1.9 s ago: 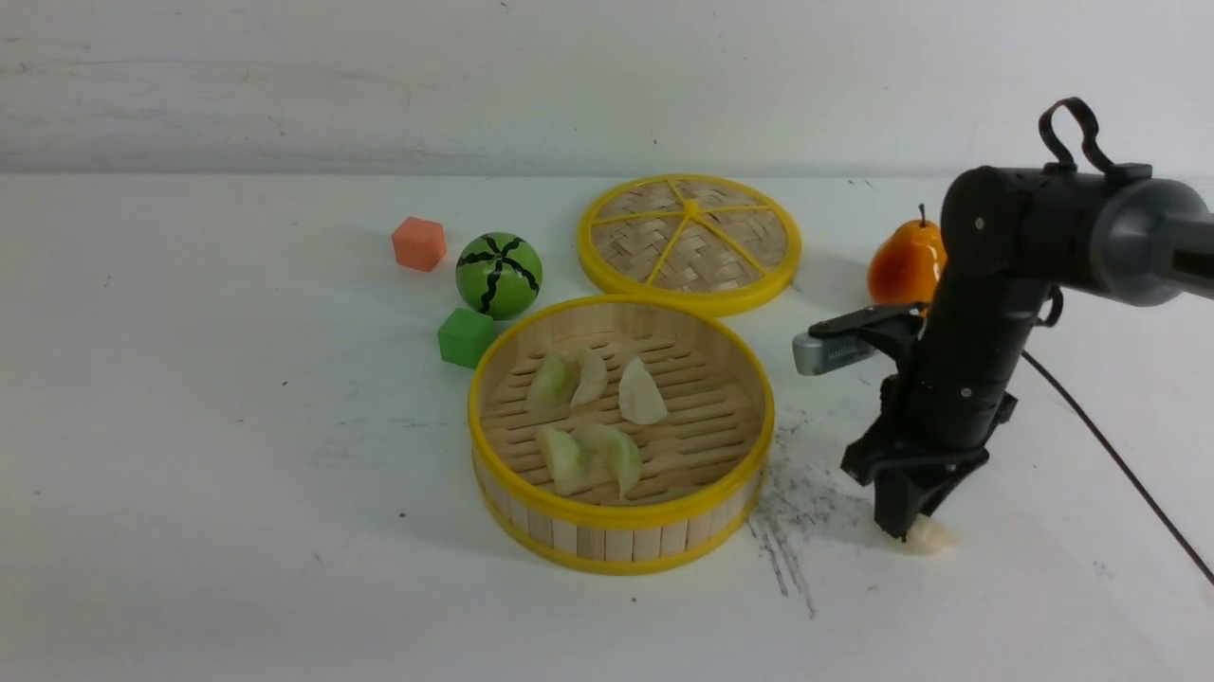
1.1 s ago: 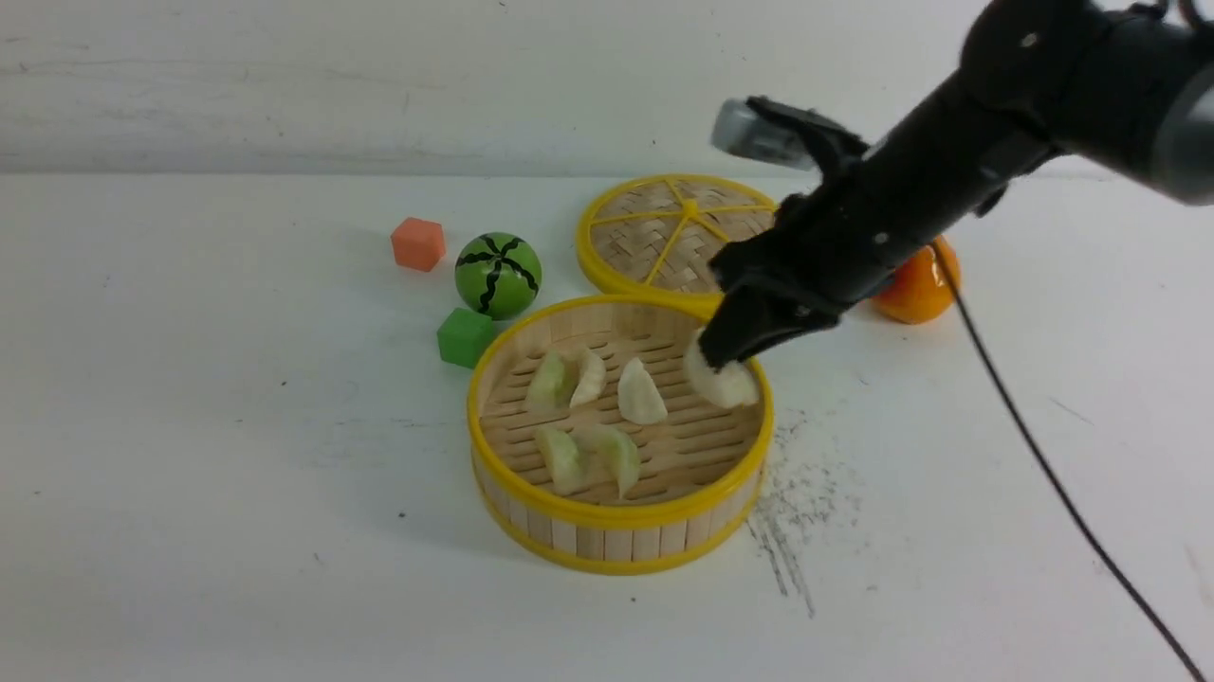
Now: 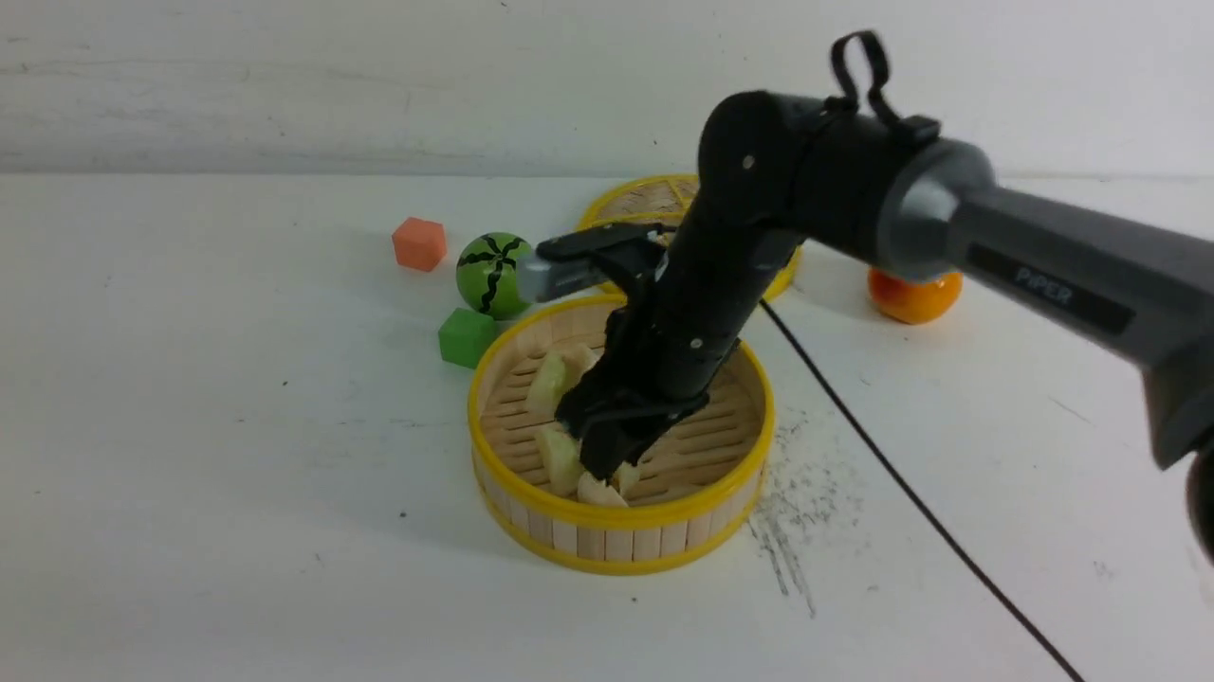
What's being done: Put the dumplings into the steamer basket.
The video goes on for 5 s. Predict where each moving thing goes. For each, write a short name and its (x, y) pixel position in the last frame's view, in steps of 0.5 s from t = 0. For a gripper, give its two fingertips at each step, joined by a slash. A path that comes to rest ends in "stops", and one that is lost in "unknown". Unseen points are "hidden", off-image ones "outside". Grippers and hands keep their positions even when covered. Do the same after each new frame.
white dumpling: (603, 496) (611, 507) hidden hidden (655, 436) (656, 420) stops
robot's right gripper: (586, 475)/(614, 459) (586, 513)/(606, 500) (576, 406)/(594, 393) (648, 415)/(667, 405) (641, 446)/(663, 435) (650, 391)/(701, 362) (703, 385)/(704, 385) outside outside outside outside

